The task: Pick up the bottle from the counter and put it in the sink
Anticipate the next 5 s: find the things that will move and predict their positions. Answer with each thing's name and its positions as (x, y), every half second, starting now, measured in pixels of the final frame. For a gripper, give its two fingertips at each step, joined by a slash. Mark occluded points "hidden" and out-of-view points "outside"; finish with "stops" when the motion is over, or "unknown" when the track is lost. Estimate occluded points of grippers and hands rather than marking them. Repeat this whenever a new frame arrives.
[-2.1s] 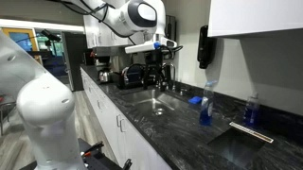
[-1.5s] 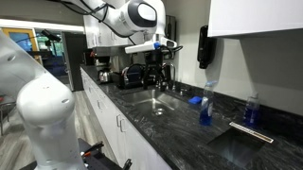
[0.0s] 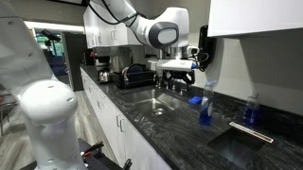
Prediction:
gripper: (188, 90)/(171, 88) (198, 87)/(181, 86) (201, 88)/(184, 88) (204, 86)/(187, 86) (211, 93)/(196, 91) (213, 92)/(199, 90) (206, 90)/(192, 88) (212, 90)/(198, 89) (231, 96)/(215, 94) (221, 98)/(207, 96) (213, 100)/(205, 99)

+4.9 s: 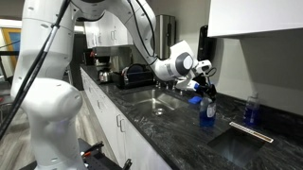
clear spray bottle with blue liquid: (208, 108) (202, 106) (197, 103) (188, 98) (174, 91) (167, 86) (158, 86) (152, 89) (160, 90) (165, 101) (163, 104)
gripper: (214, 100)/(205, 98) (212, 100)/(207, 99) (206, 98)/(202, 97) (187, 92)/(183, 91) (170, 83)/(167, 81) (170, 83)/(167, 81) (159, 82)/(156, 81) (154, 85)/(151, 84) (162, 86)/(159, 85) (168, 98)/(165, 97) (166, 99)/(163, 98)

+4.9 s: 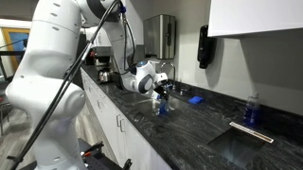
gripper: (166, 99)/(163, 98) (166, 101)/(163, 100) (167, 102)/(164, 101) (167, 102)/(164, 101) (167, 103)/(164, 102) (169, 103)/(162, 101) (169, 102)/(160, 99) (163, 99)/(154, 96) (162, 96)/(153, 93) (161, 89)/(151, 88) (160, 80)/(148, 79)

